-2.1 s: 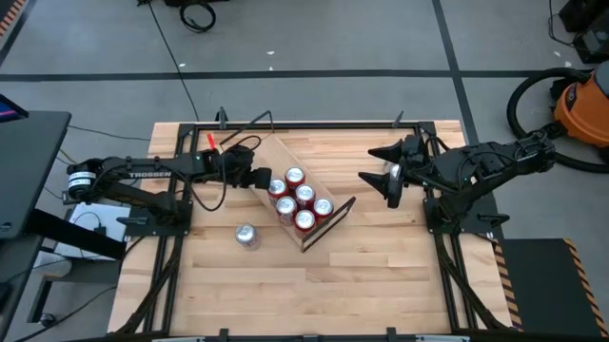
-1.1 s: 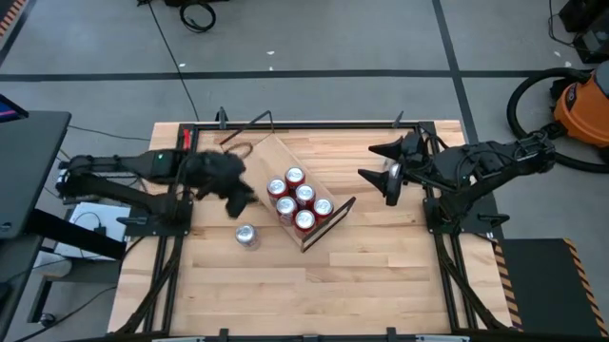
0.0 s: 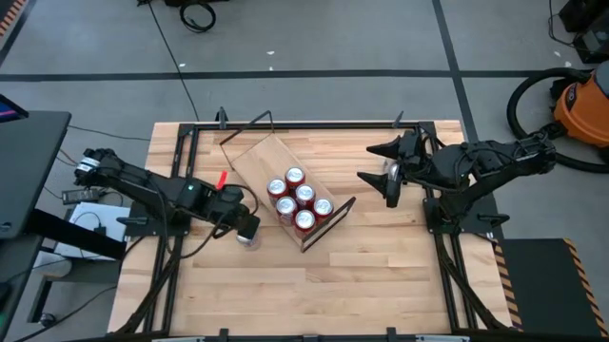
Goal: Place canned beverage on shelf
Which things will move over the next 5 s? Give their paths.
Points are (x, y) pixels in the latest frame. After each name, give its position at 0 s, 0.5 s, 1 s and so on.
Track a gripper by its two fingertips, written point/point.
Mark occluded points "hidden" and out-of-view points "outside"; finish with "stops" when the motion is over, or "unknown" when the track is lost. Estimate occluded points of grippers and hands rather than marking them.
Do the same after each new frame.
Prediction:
silver beverage can: (247, 237) (247, 237) (247, 237) hidden hidden hidden hidden (242, 165) (251, 166) (254, 169) (258, 171)
robot's left gripper: (233, 220)/(251, 227) (236, 225)/(259, 232) (239, 233)/(262, 238) (240, 235)/(264, 241) (243, 234)/(261, 240) (242, 216)/(258, 226) (237, 185)/(247, 198) (244, 161)/(252, 175) (253, 163)/(260, 177) (261, 165)/(266, 181) (259, 169)/(266, 184)
robot's right gripper: (357, 173)/(367, 149) (357, 179)/(365, 153) (357, 182)/(364, 155) (357, 182)/(364, 155) (358, 188)/(362, 161) (362, 197)/(364, 169) (353, 159)/(364, 136) (339, 152)/(352, 133) (340, 147)/(354, 128) stops

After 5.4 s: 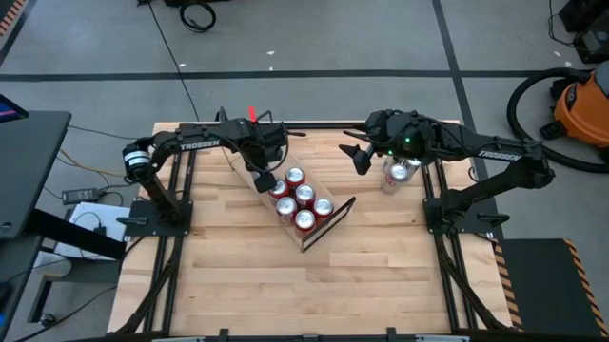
robot's left gripper: (259, 168)/(267, 185) (257, 170)/(265, 186) (257, 171)/(265, 186) (257, 168)/(264, 185) (258, 166)/(266, 183) (256, 166)/(265, 183) (257, 155)/(267, 172) (270, 144)/(282, 157) (276, 140)/(289, 153) (276, 140)/(286, 155) (273, 139)/(283, 154)
robot's right gripper: (339, 146)/(353, 127) (339, 146)/(353, 127) (339, 147)/(353, 128) (339, 147)/(353, 128) (339, 147)/(352, 127) (339, 147)/(352, 127) (339, 147)/(352, 127) (345, 155)/(359, 136) (379, 171)/(396, 158) (383, 175)/(401, 163) (392, 188)/(410, 179)

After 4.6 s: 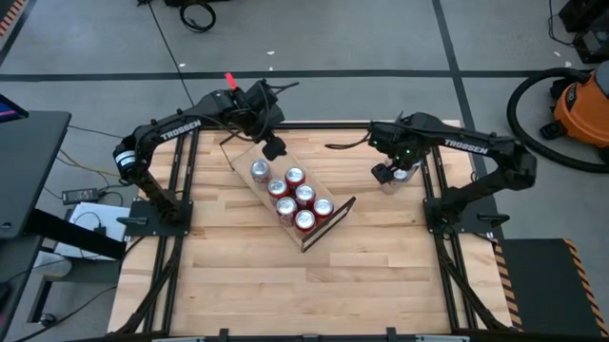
silver beverage can: (394, 179) (394, 179) (393, 179) (391, 177) (385, 173) (377, 168) (369, 163) (346, 150) (325, 148) (311, 151) (307, 147)
robot's left gripper: (275, 139)/(286, 154) (273, 139)/(283, 154) (271, 141)/(282, 156) (272, 140)/(282, 156) (270, 142)/(280, 157) (266, 142)/(276, 158) (260, 132)/(270, 148) (253, 123)/(265, 143) (244, 138)/(259, 158) (236, 162)/(248, 183) (232, 165)/(244, 186)
robot's right gripper: (386, 179)/(404, 168) (391, 189)/(410, 180) (388, 189)/(409, 181) (383, 184)/(404, 177) (381, 183)/(401, 175) (383, 182)/(399, 175) (364, 168)/(381, 160) (340, 155)/(355, 144) (317, 153)/(329, 141) (301, 157)/(315, 145) (301, 152)/(317, 142)

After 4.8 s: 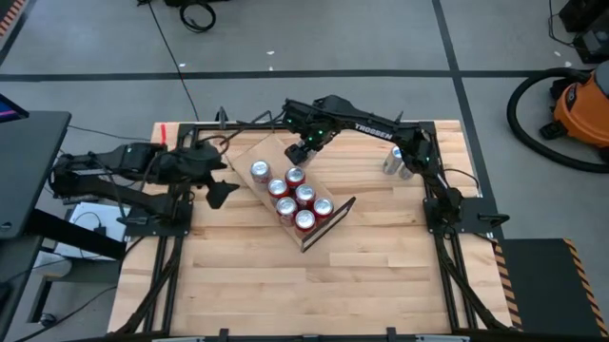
silver beverage can: (305, 154) (310, 137) (308, 137) (307, 137) (305, 138) (302, 137) (299, 137) (295, 140) (284, 138) stops
robot's left gripper: (228, 166)/(240, 186) (259, 156)/(269, 177) (287, 135)/(298, 157) (297, 131)/(308, 154) (300, 129)/(311, 152) (301, 127)/(312, 148) (300, 128)/(310, 146) (293, 128)/(304, 146) (281, 127)/(292, 144) (275, 130)/(286, 147) (275, 125)/(287, 141)
robot's right gripper: (299, 158)/(315, 147) (306, 141)/(321, 131) (308, 141)/(321, 130) (307, 141)/(319, 131) (305, 140)/(318, 130) (298, 140)/(312, 132) (295, 138)/(309, 129) (296, 124)/(311, 111) (289, 121)/(302, 102) (303, 130)/(314, 109) (285, 128)/(295, 107)

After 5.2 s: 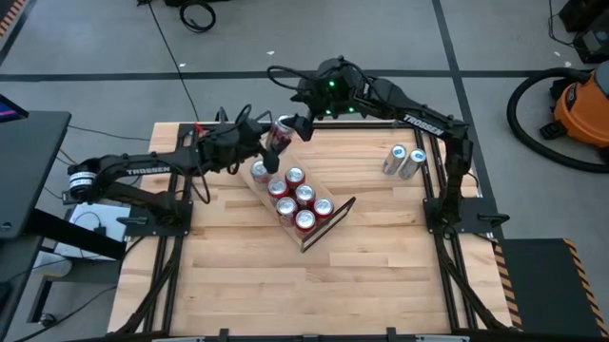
silver beverage can: (280, 134) (279, 133) (281, 130) (282, 128) (282, 127) (282, 127) (283, 127) (283, 137) (283, 147) (287, 150) (287, 154)
robot's left gripper: (278, 125)/(290, 141) (278, 121)/(291, 138) (278, 121)/(291, 137) (279, 118)/(291, 134) (279, 118)/(291, 135) (277, 118)/(292, 139) (256, 123)/(272, 143) (245, 127)/(261, 144) (240, 126)/(255, 140) stops
robot's right gripper: (281, 121)/(292, 100) (272, 123)/(284, 103) (272, 128)/(284, 108) (272, 128)/(283, 111) (271, 127)/(281, 112) (272, 127)/(282, 113) (273, 129)/(283, 114) (270, 139)/(280, 124) (273, 148)/(284, 134) (281, 148)/(290, 135) (280, 155)/(288, 141)

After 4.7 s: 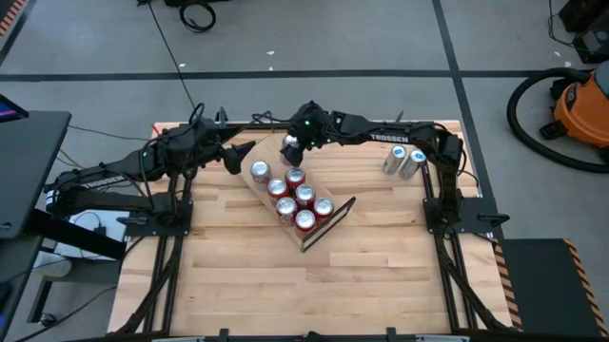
silver beverage can: (289, 150) (285, 156) (287, 159) (287, 159) (287, 160) (287, 161) (287, 161) (287, 161) (284, 163) stops
robot's left gripper: (241, 128)/(256, 142) (241, 129)/(256, 143) (241, 131)/(256, 145) (241, 131)/(256, 145) (241, 130)/(256, 145) (241, 130)/(256, 145) (241, 131)/(256, 145) (241, 130)/(256, 145) (241, 130)/(256, 145) (238, 151)/(252, 165) (219, 163)/(237, 173)
robot's right gripper: (281, 151)/(290, 137) (277, 156)/(285, 142) (278, 160)/(285, 146) (277, 161)/(286, 146) (274, 159)/(285, 146) (276, 156)/(288, 144) (289, 143)/(303, 133) (296, 150)/(310, 138) (294, 157)/(308, 145) stops

